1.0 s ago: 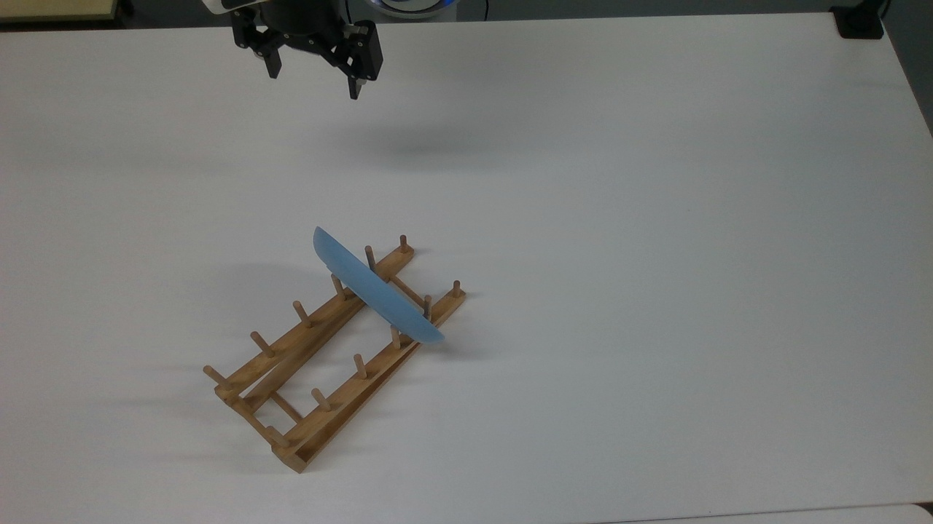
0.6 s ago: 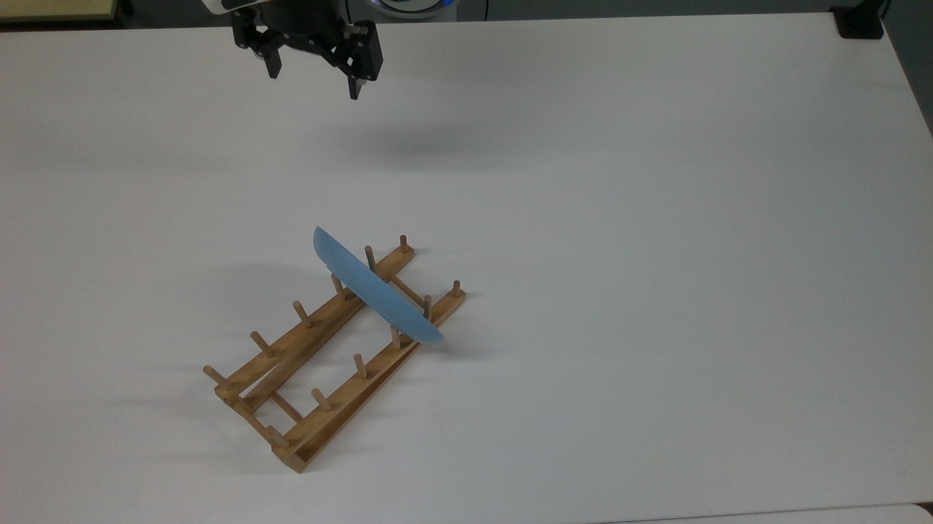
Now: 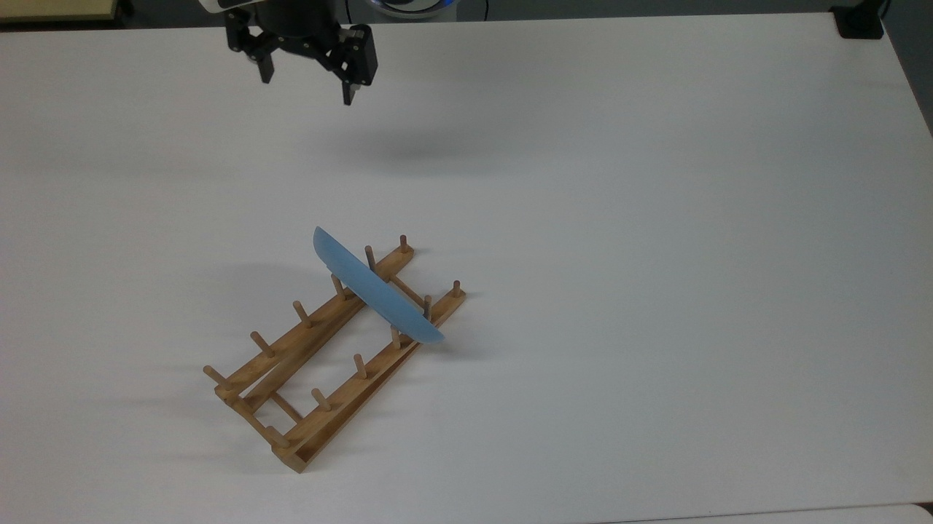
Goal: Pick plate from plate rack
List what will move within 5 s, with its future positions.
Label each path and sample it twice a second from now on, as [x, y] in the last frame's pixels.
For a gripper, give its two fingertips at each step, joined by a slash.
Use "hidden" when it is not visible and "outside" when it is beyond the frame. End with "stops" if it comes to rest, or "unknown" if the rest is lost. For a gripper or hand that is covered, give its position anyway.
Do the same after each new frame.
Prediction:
blue plate: [378, 287] [378, 287] [378, 287] [378, 287] [378, 287] [383, 290] [364, 283] [438, 271] [542, 194] [497, 163] [466, 156]
gripper: [271, 81]/[345, 100] [231, 122]/[316, 136] [260, 198]/[328, 201] [292, 228]/[345, 226] [303, 254]/[334, 253] [320, 257]/[326, 257] [289, 236]/[295, 237] [349, 226]/[356, 226] [476, 172]/[481, 172] [437, 164]/[441, 163] [382, 166]/[406, 158]

